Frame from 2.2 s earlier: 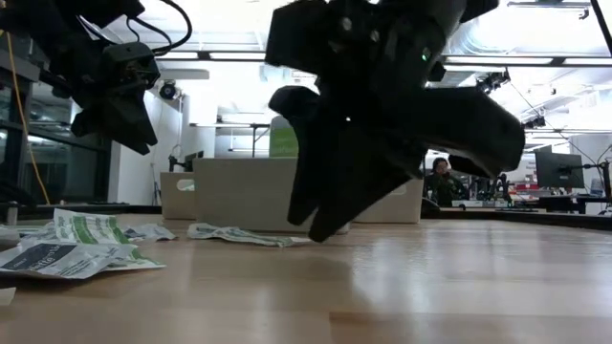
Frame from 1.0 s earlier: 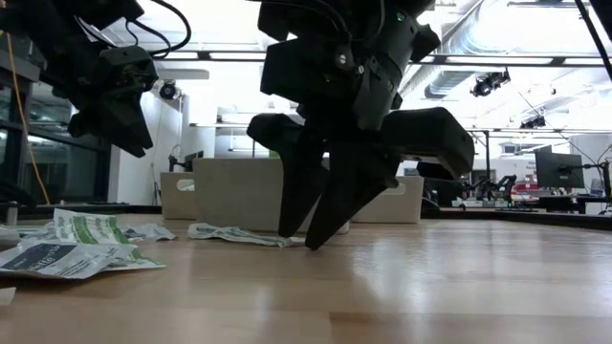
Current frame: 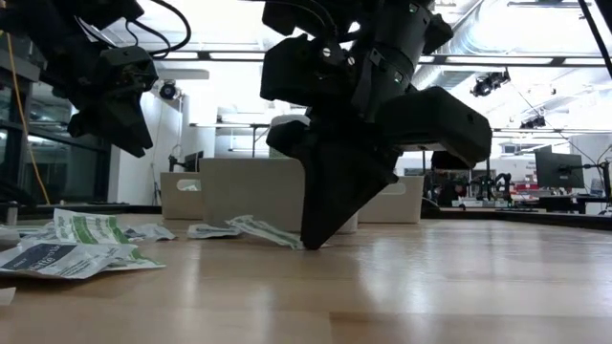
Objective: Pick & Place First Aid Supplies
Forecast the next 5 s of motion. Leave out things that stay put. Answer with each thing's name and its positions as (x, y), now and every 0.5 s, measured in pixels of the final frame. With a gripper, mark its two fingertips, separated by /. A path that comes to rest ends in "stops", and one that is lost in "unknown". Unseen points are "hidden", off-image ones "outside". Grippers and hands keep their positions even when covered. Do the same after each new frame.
long green and white packet: (274, 233) (281, 175) (259, 78) (246, 75) (234, 71) (224, 68) (225, 72) (232, 115) (199, 151) (198, 174) (195, 184)
robot's left gripper: (143, 155)/(150, 147) (145, 152)/(153, 142) (200, 71)/(204, 48) (203, 78)/(210, 55) (206, 82)/(213, 59) (207, 70)/(208, 68) (209, 71)/(209, 71) (218, 109)/(218, 109) (196, 149)/(196, 149) (200, 168)/(200, 168) (195, 171)/(203, 166)
robot's right gripper: (326, 249)/(326, 249) (311, 156)/(311, 156) (289, 79)/(289, 79) (271, 70)/(271, 70) (255, 68)/(255, 68) (251, 68)/(251, 68) (249, 66)/(246, 64) (293, 72)/(301, 70) (298, 75)/(310, 76) stops

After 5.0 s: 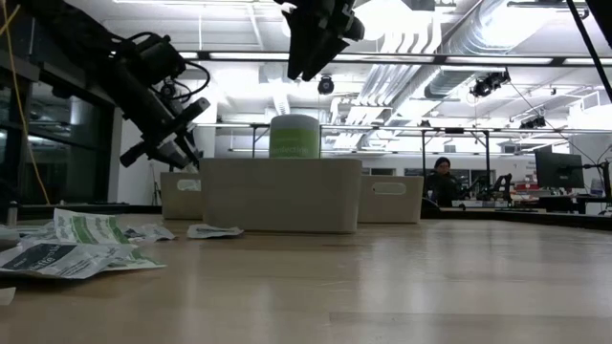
robot's left gripper: (195, 171)/(203, 166) (194, 162)/(206, 154) (194, 162)/(210, 150) (193, 139)/(207, 123) (189, 123)/(198, 100) (182, 120)/(188, 93) (175, 118)/(180, 91) (162, 113)/(162, 91) (166, 138)/(166, 135) (182, 192)/(193, 174) (184, 220)/(206, 196)
robot's right gripper: (297, 77)/(309, 79) (300, 77)/(312, 81) (302, 75)/(315, 80) (326, 67)/(340, 72) (309, 104)/(318, 114) (242, 104)/(254, 118) (250, 119)/(251, 120) (252, 99)/(253, 99) (371, 63)/(371, 63) (442, 36)/(442, 36) (449, 35)/(449, 36)

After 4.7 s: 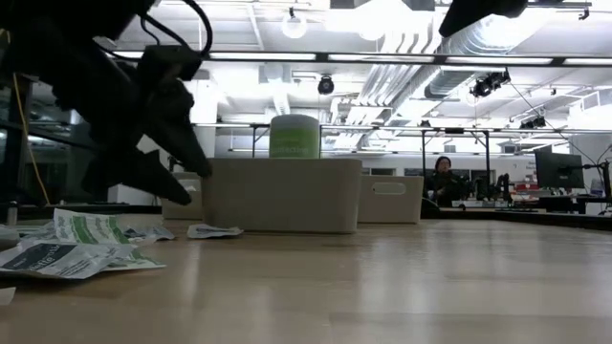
small white packet: (213, 231) (213, 231) (213, 231) (220, 232) (229, 232) (235, 233) (259, 207) (336, 92) hidden hidden hidden
robot's left gripper: (188, 201)/(208, 175) (181, 229)/(204, 208) (180, 235)/(203, 214) (186, 254)/(213, 231) (195, 249)/(217, 228) (202, 242)/(204, 240) (221, 214)/(221, 214) (307, 84)/(307, 84) outside outside outside
robot's right gripper: (445, 34)/(445, 35) (450, 36)/(450, 36) (452, 36)/(452, 36) (453, 36)/(453, 36) (453, 34)/(453, 34) (453, 34)/(453, 34) (456, 34)/(456, 34) (454, 24)/(454, 25) outside outside outside

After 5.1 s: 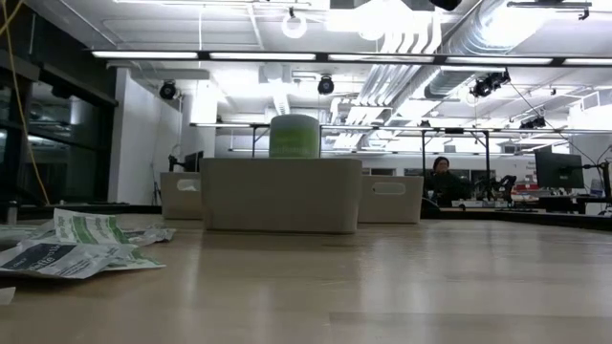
small white packet: hidden hidden (393, 74) (387, 128) (378, 170) hidden hidden hidden hidden hidden hidden
robot's left gripper: outside outside (256, 21)/(269, 13) (216, 63)/(227, 55) (194, 81)/(203, 68) (180, 95)/(187, 80) (145, 133)/(150, 117) (119, 184)/(127, 172) (119, 215)/(114, 211) (117, 234)/(107, 236) (110, 249)/(103, 252)
robot's right gripper: outside outside (401, 65)/(401, 65) (393, 119)/(393, 119) (385, 170)/(385, 170) (377, 170)/(381, 171) (377, 140)/(386, 146) (382, 110)/(391, 118) (383, 101)/(391, 109) (384, 93)/(392, 101) (387, 82)/(395, 91)

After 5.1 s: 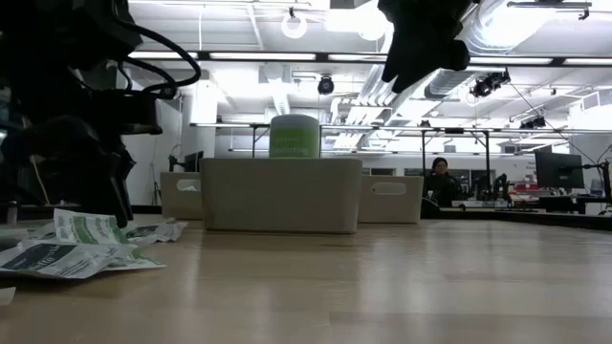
crumpled white packet: (149, 227) (142, 223) (133, 217) (144, 184) (137, 218) (135, 229) (135, 229) (135, 230) (135, 230) (174, 158) (215, 80)
white printed packet: (161, 232) (154, 233) (148, 235) stops
robot's left gripper: (109, 249)/(104, 252) (106, 250)/(106, 250) (128, 210)/(128, 210) (138, 179)/(138, 179) (175, 100)/(175, 100) (150, 117)/(149, 117) (152, 158)/(148, 150) (128, 224)/(123, 226) (117, 244)/(111, 251) (117, 237)/(117, 237) (189, 102)/(189, 99)
robot's right gripper: (388, 81)/(396, 90) (394, 69)/(402, 81) (375, 34)/(383, 52) (358, 33)/(366, 50) (309, 26)/(318, 48) (301, 26)/(311, 51) (303, 28)/(313, 53) (306, 31)/(316, 56) (307, 30)/(317, 55) (311, 31)/(320, 56) (300, 5)/(305, 33)

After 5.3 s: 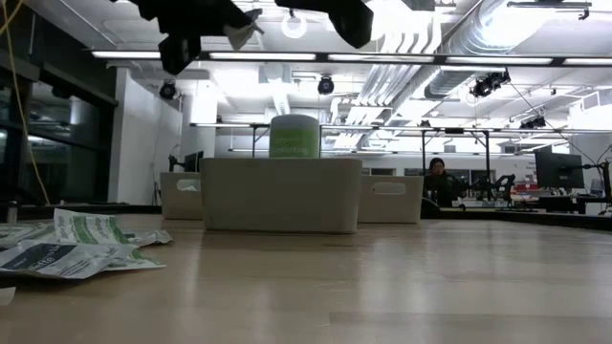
crumpled white packet: (243, 28) (249, 19) (250, 18) (249, 18) (249, 18) (248, 20) (282, 57) (339, 119) hidden hidden hidden
robot's left gripper: (247, 30)/(247, 27) (254, 17)/(254, 13) (255, 16)/(255, 12) (255, 15)/(255, 12) (255, 16)/(256, 12) (255, 19)/(255, 14) (242, 29)/(242, 5) (197, 54)/(200, 38) (193, 60)/(198, 43) (186, 70)/(197, 51) (178, 79)/(192, 60)
robot's right gripper: outside outside/(276, 11) outside/(267, 11) outside/(267, 8) outside outside (275, 26)/(275, 26) (347, 111)/(347, 111) (382, 149)/(382, 149) (386, 167)/(386, 167) (379, 165)/(387, 170)

